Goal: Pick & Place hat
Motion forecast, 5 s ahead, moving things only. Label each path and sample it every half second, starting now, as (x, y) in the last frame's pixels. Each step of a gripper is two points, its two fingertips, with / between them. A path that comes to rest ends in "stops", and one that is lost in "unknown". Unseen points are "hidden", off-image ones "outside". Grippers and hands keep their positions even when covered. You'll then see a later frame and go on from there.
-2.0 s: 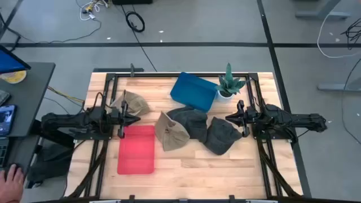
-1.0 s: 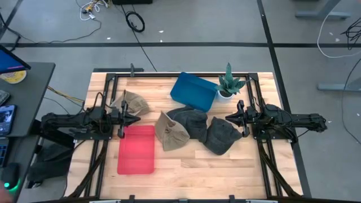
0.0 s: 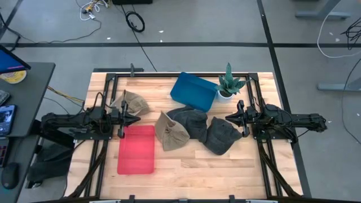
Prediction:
robot's left gripper: (140, 119)/(140, 119) (140, 119)/(140, 119) (140, 119)/(140, 119) (137, 113)/(137, 113) (115, 78)/(115, 78) (125, 86)/(125, 86) (136, 85)/(136, 85) (131, 97)/(132, 99) (130, 104)/(138, 111) (128, 114)/(135, 121) (127, 115)/(134, 122)
robot's right gripper: (226, 119)/(225, 118) (225, 119)/(225, 118) (228, 116)/(227, 115) (230, 103)/(230, 103) (228, 81)/(229, 80) (225, 71)/(225, 70) (216, 84)/(216, 83) (214, 88)/(215, 86) (211, 89)/(211, 88) stops

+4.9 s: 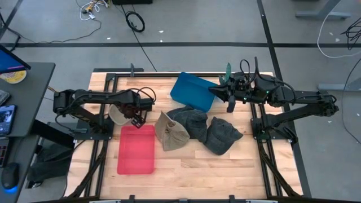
tan baseball cap: (129, 107) (129, 108) (128, 108) (129, 104) (131, 99) (132, 94) (137, 43) (146, 26) (161, 30) (177, 38) (188, 42)
robot's left gripper: (127, 115)/(134, 122) (131, 112)/(135, 117) (134, 111)/(138, 116) (132, 112)/(138, 118) (133, 114)/(134, 114) (139, 96)/(139, 96) (135, 50)/(136, 50) (141, 38)/(142, 39) (163, 45)/(163, 45) (172, 54)/(172, 55) (175, 56)/(175, 56)
robot's right gripper: (208, 89)/(208, 88) (208, 89)/(208, 88) (208, 89)/(208, 88) (208, 89)/(208, 88) (208, 89)/(208, 88) (208, 89)/(208, 88) (209, 85)/(209, 84) (213, 72)/(211, 72) (205, 69)/(198, 69) (210, 62)/(198, 62) (212, 66)/(204, 64)

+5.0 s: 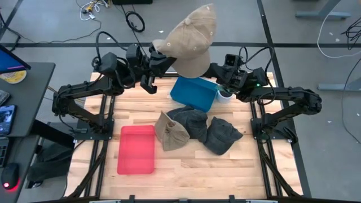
tan baseball cap: (188, 42) (190, 41) (189, 39) (185, 53) (181, 68) (177, 76) (177, 77) (165, 88) (150, 112) (144, 125) (137, 128)
robot's left gripper: (175, 56)/(175, 56) (177, 55)/(177, 58) (185, 69)/(183, 78) (144, 56)/(141, 68) (151, 69)/(149, 76) (161, 81)/(155, 88) (161, 84)/(159, 87) (156, 85)/(155, 85) (145, 108)/(145, 108) (138, 125)/(138, 125) (134, 131)/(134, 132)
robot's right gripper: (212, 66)/(204, 64) (212, 64)/(211, 64) (212, 60)/(212, 60) (218, 62)/(217, 62) (205, 83)/(205, 82) (201, 85)/(201, 84) (201, 85)/(201, 84) (208, 96)/(205, 94) (214, 106)/(206, 103) (210, 106)/(203, 103) (207, 103)/(201, 100)

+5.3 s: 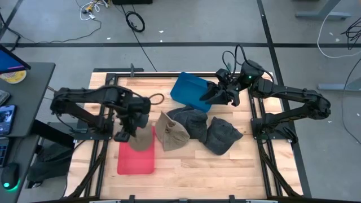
tan baseball cap: (137, 131) (134, 142) (135, 147) (134, 151) (135, 152) (136, 148) stops
robot's left gripper: (135, 136)/(135, 137) (130, 148)/(130, 149) (136, 155)/(136, 156) (132, 154)/(132, 155) (138, 147)/(138, 148) (141, 135)/(141, 135) (145, 134)/(145, 135) (141, 134)/(141, 134) (137, 135)/(137, 135) (140, 133)/(140, 133) (136, 129)/(140, 135)

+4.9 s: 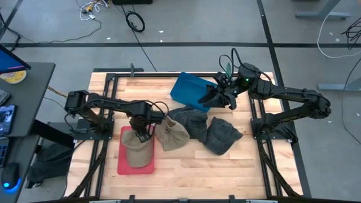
tan baseball cap: (171, 132) (171, 132) (171, 132) (171, 132) (171, 132) (171, 118) (169, 85) (169, 75) (171, 69) (174, 72) (177, 75)
robot's left gripper: (136, 130)/(139, 135) (137, 124)/(142, 135) (162, 103)/(159, 116) (168, 107)/(162, 117) (168, 112)/(164, 119) (161, 114)/(160, 114) (150, 78)/(151, 78) (150, 68)/(151, 68) (154, 62)/(154, 63) (157, 65)/(157, 66) (157, 65)/(158, 68)
robot's right gripper: (203, 106)/(199, 102) (205, 109)/(200, 106) (211, 116)/(206, 113) (207, 118)/(203, 114) (205, 117)/(202, 112) (205, 116)/(201, 112) (203, 110)/(200, 106) (202, 75)/(199, 78) (200, 74)/(199, 80) (196, 64)/(192, 74) (194, 69)/(194, 70)

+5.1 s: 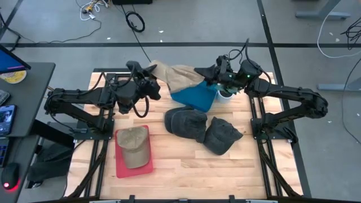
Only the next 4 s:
tan baseball cap: (177, 76) (185, 84) (196, 104) (206, 120) (206, 117) (207, 113) (207, 112) (203, 110) (202, 107)
robot's left gripper: (156, 65)/(159, 69) (160, 79)/(166, 89) (157, 87)/(161, 98) (169, 89)/(169, 98) (176, 95)/(176, 94) (185, 111)/(187, 107) (186, 113)/(188, 110) (188, 109)/(188, 108) (187, 108)/(187, 108)
robot's right gripper: (195, 69)/(195, 70) (198, 70)/(198, 71) (202, 84)/(202, 84) (206, 106)/(205, 106) (213, 102)/(212, 101) (211, 98)/(211, 98) (211, 98)/(211, 98) (210, 99)/(210, 99) (217, 101)/(213, 98)

